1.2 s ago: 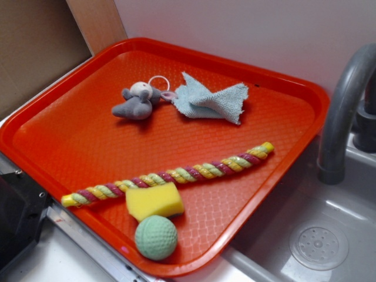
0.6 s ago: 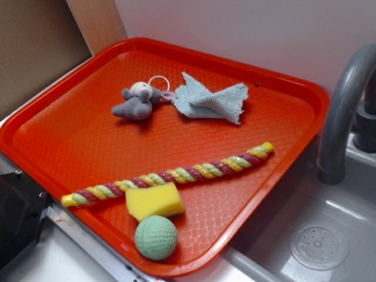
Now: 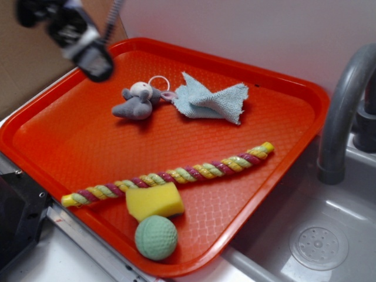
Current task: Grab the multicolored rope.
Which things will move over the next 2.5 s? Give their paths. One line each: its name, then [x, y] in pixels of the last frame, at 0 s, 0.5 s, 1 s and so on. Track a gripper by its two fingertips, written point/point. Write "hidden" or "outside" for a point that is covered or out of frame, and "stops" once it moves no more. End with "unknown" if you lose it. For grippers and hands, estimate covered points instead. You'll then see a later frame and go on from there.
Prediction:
multicolored twisted rope: [169, 176] [169, 176] [169, 176] [169, 176] [168, 174] [163, 169]
robot's right gripper: [125, 45]/[139, 69] [178, 93]/[195, 124] [197, 129]/[212, 162] [201, 149]/[214, 185] [204, 155]/[212, 174] [196, 142]/[203, 155]

